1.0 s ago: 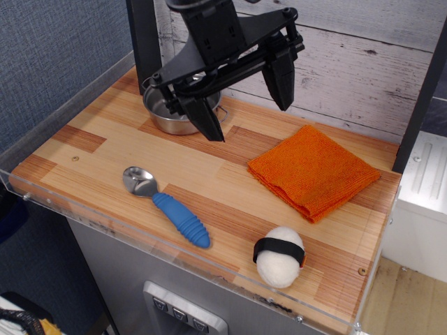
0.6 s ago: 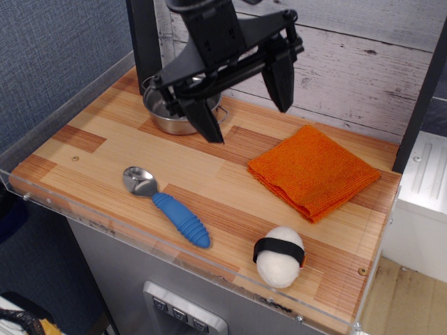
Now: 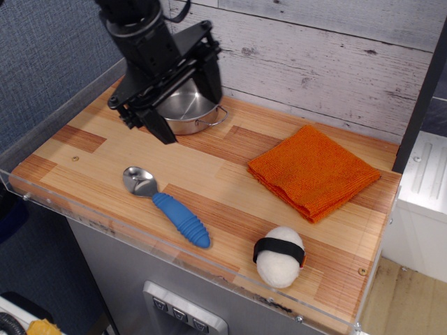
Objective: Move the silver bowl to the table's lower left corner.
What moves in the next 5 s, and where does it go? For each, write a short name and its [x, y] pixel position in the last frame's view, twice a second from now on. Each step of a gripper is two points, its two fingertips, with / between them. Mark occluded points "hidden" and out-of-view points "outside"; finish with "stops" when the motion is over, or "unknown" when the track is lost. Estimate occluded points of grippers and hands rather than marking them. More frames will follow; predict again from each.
silver bowl: [183, 104] [183, 104] [183, 104] [183, 104] [182, 104] [183, 102] [178, 98] [125, 82] [67, 98] [75, 119] [85, 138]
black robot gripper: [171, 142]/[217, 103] [161, 136]/[198, 99] [151, 131]/[180, 95] [156, 137]/[178, 108] [161, 131]/[169, 124] [162, 127]/[169, 120] [151, 114]/[158, 107] [87, 106]/[97, 96] [24, 128]/[36, 115] [34, 146]/[46, 134] [46, 163]/[59, 153]

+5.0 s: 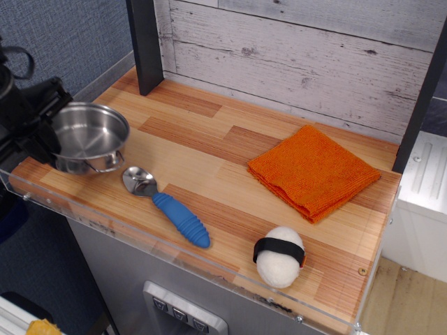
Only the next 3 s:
silver bowl: [85, 138] [90, 149] [82, 142] [80, 149] stops
black robot gripper: [46, 163]/[59, 153] [56, 177]/[67, 167] [54, 180]/[65, 169] [45, 185]/[74, 158] [33, 180]/[72, 143] [29, 130]/[71, 90] [43, 74]/[88, 34]

